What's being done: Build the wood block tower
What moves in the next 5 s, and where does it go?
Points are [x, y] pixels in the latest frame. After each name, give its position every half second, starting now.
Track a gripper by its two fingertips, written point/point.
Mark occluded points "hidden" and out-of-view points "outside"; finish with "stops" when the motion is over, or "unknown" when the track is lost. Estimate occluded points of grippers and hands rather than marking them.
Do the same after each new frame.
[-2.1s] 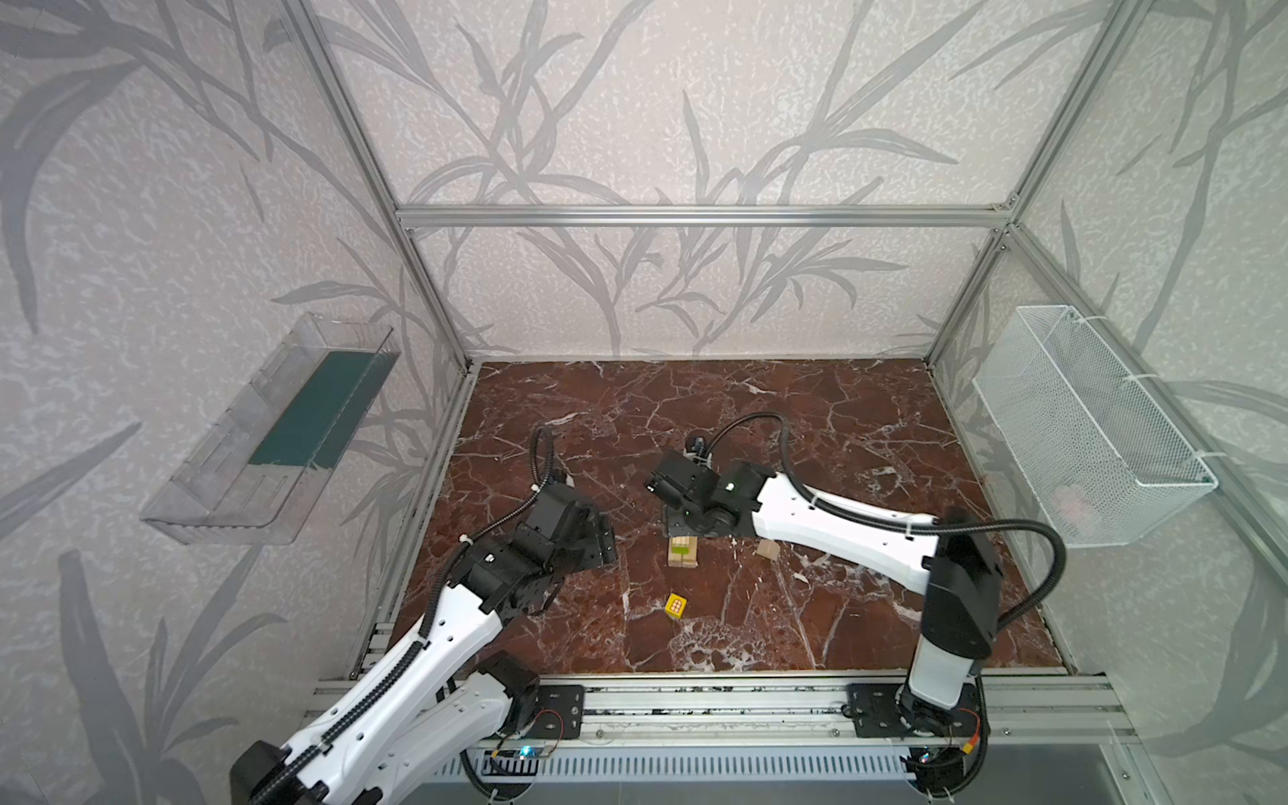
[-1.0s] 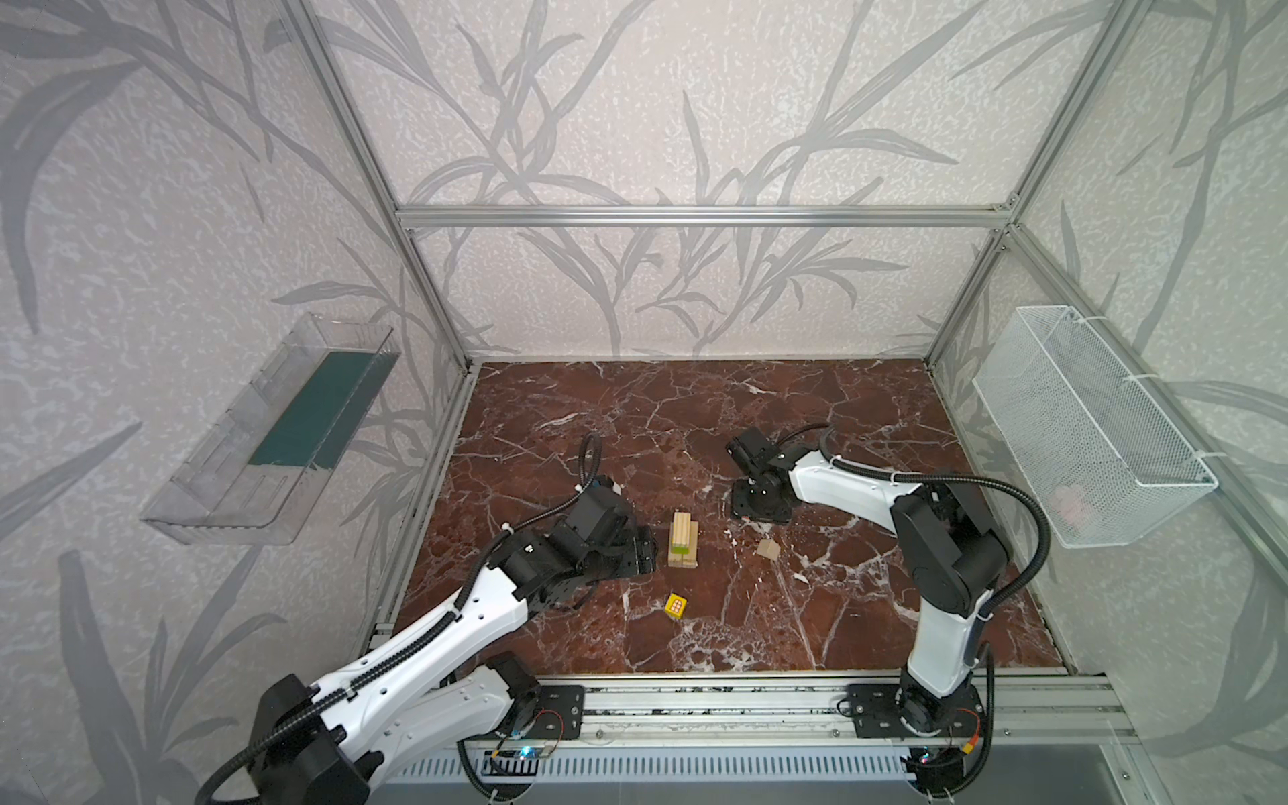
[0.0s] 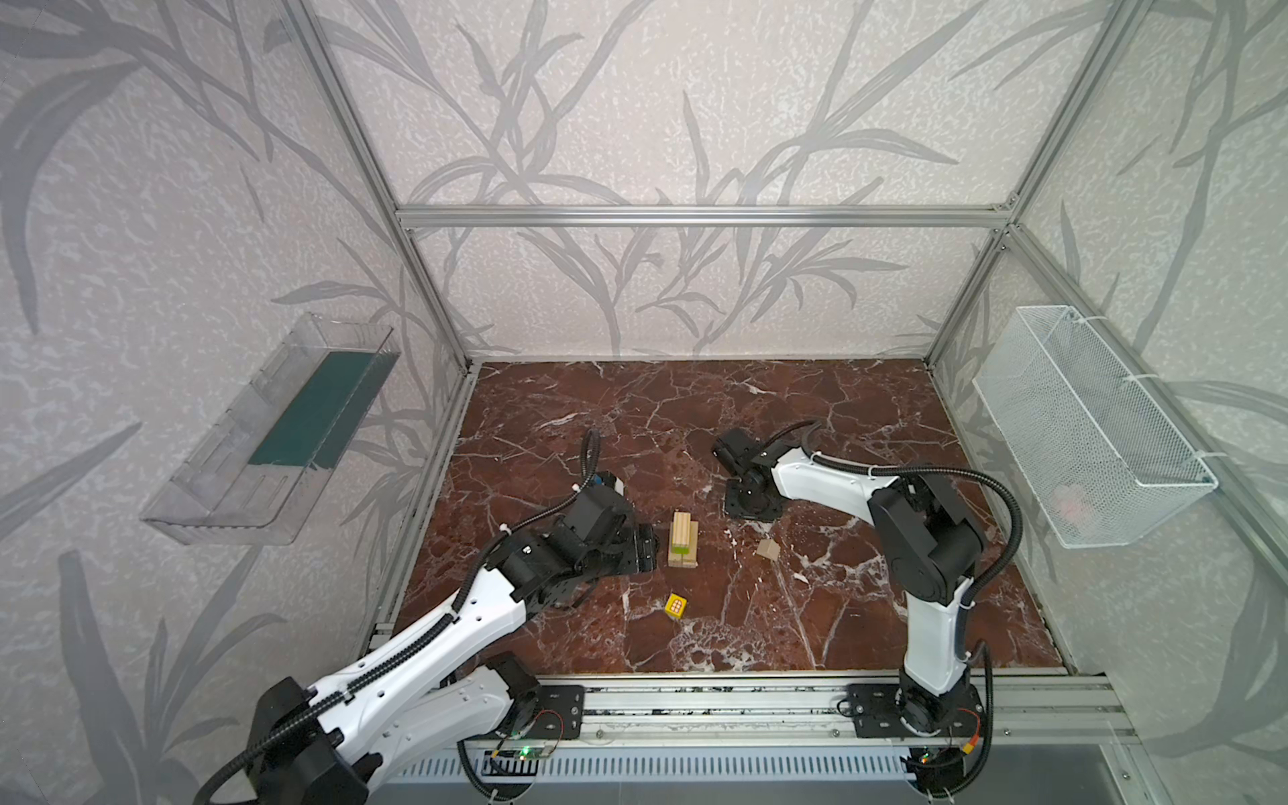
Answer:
robot's left gripper: [616, 547]/[658, 543] [614, 545]/[657, 542] [606, 544]/[650, 543] [585, 548]/[631, 544] [572, 552]/[620, 546] [566, 551]/[614, 545] stops
robot's right gripper: [737, 510]/[757, 512] [740, 512]/[756, 513] [730, 507]/[747, 506] [692, 517]/[710, 516] [673, 530]/[691, 530] [673, 527]/[690, 527] [674, 525]/[691, 525] [674, 526]/[691, 526] [671, 527]/[692, 527] [670, 525]/[693, 526] [668, 518]/[703, 517]

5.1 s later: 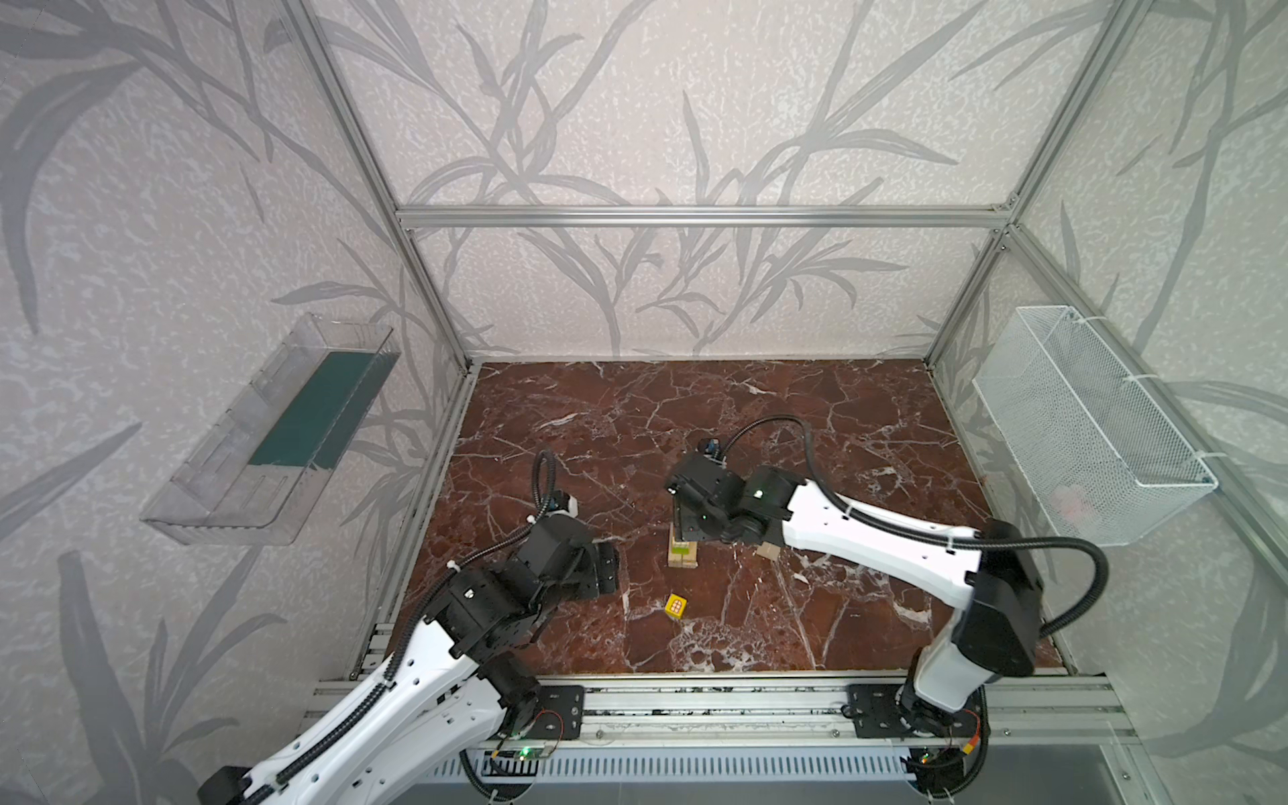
robot's left gripper: [569, 563]/[618, 558] [621, 583]/[665, 591] [646, 602]/[686, 617] [666, 604]/[693, 614] [672, 610]/[691, 616] [676, 607]/[690, 611] [673, 609]/[685, 611] [669, 594]/[680, 596] [657, 541]/[670, 541] [670, 521]/[682, 521] [679, 518]/[690, 518]
robot's right gripper: [679, 515]/[719, 514] [729, 552]/[769, 537] [735, 600]/[765, 569] [733, 594]/[763, 561] [735, 589]/[767, 557] [736, 587]/[768, 556] [736, 587]/[768, 556] [737, 584]/[767, 552] [720, 576]/[746, 539] [714, 576]/[737, 535] [718, 567]/[743, 527]

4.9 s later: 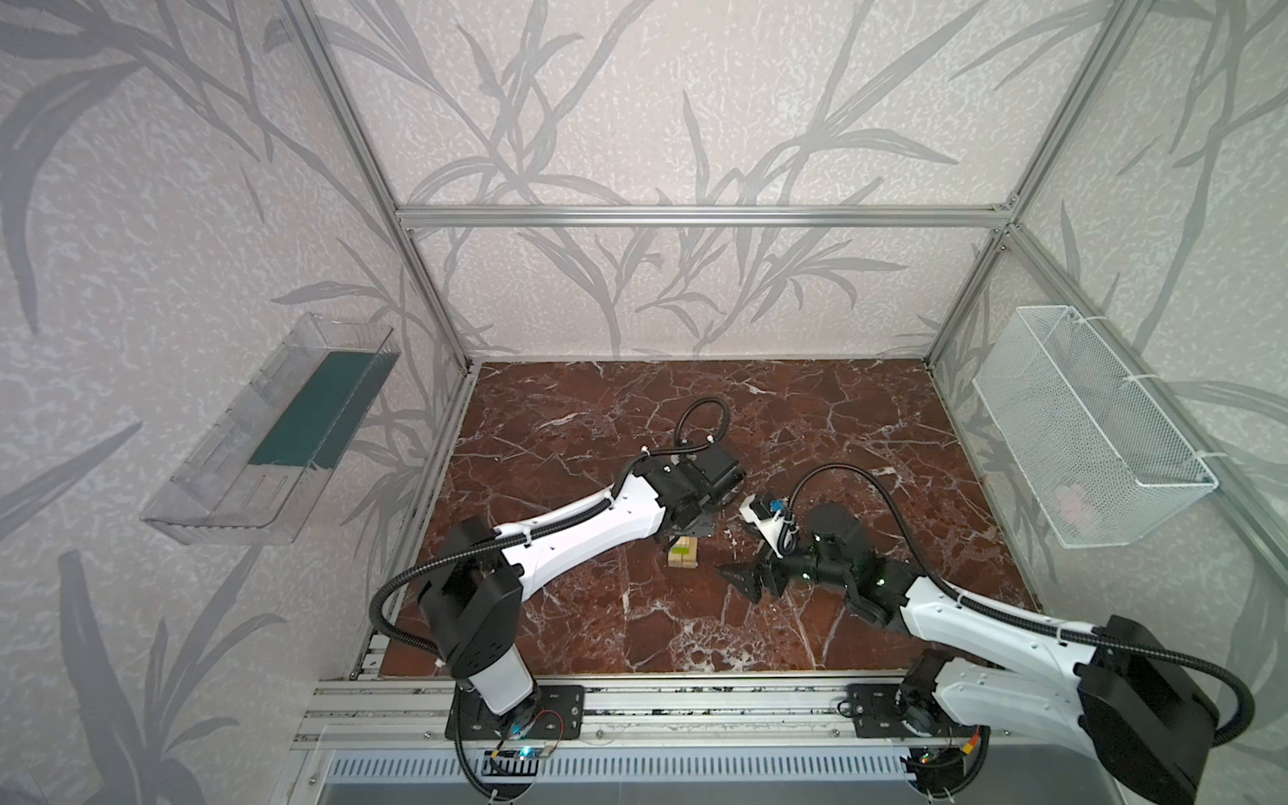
robot's left gripper: [678, 518]/[689, 518] [678, 520]/[689, 521] [677, 520]/[688, 521] [678, 522]/[689, 522] [675, 523]/[692, 524] [673, 525]/[693, 526] [676, 524]/[689, 525] [670, 521]/[696, 523] [655, 502]/[687, 504] [634, 513]/[671, 516] [631, 518]/[668, 520]
robot's right gripper: [717, 568]/[742, 528] [722, 559]/[750, 521] [724, 557]/[753, 519] [726, 554]/[755, 517] [726, 553]/[755, 517] [727, 552]/[756, 516] [727, 552]/[756, 516] [734, 544]/[767, 514] [735, 528]/[773, 513] [735, 533]/[767, 521] [739, 556]/[768, 542]

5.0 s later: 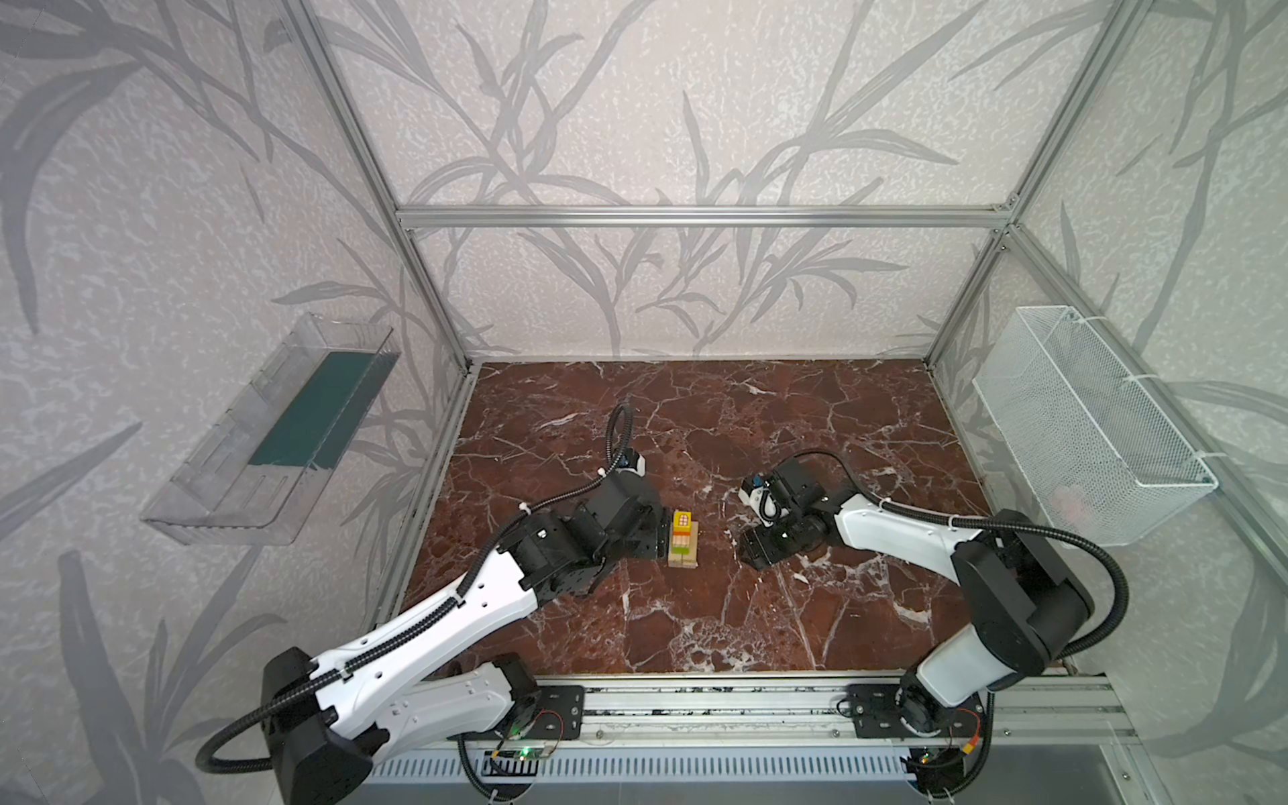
robot's left gripper: [631, 518]/[668, 520] [629, 518]/[667, 520] [630, 517]/[667, 519] [631, 518]/[668, 520] [630, 519]/[669, 523] [609, 530]/[651, 534] [589, 544]/[633, 546] [578, 553]/[624, 554] stops
robot's right gripper: [740, 558]/[768, 544] [752, 571]/[776, 558] [756, 567]/[776, 559] [759, 564]/[773, 558] [752, 542]/[766, 535] [714, 502]/[724, 489] [685, 517]/[688, 500] [683, 526]/[684, 509] stops

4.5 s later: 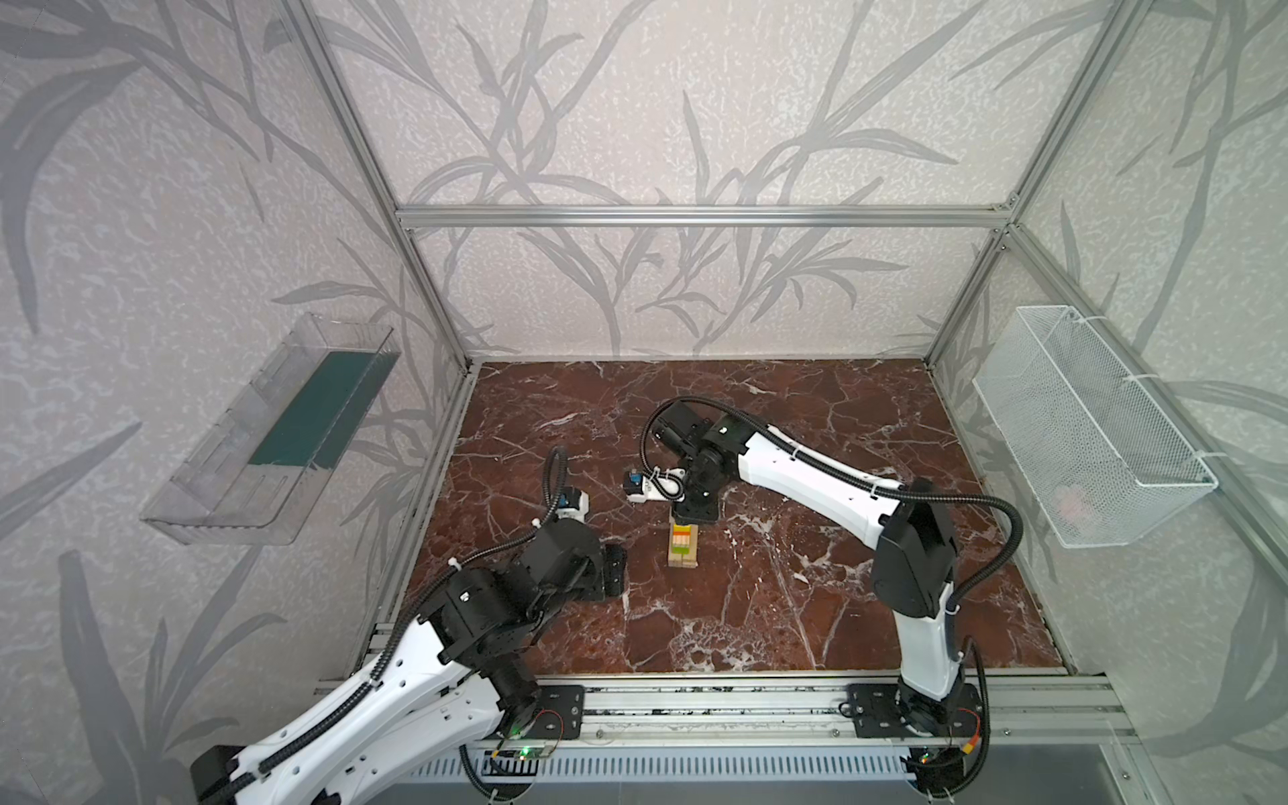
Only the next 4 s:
robot's left gripper: [577, 554]/[624, 554] [577, 554]/[625, 554] [576, 554]/[625, 554] [576, 554]/[625, 554] [575, 554]/[626, 554] [553, 534]/[610, 529] [463, 503]/[513, 479] [497, 484]/[546, 474] [500, 474]/[548, 464]
robot's right gripper: [679, 525]/[679, 508] [679, 525]/[679, 508] [679, 524]/[680, 508] [679, 526]/[679, 508] [678, 529]/[678, 506] [705, 497]/[723, 457] [846, 485]/[900, 482] [830, 474]/[879, 470] [820, 472]/[867, 464]

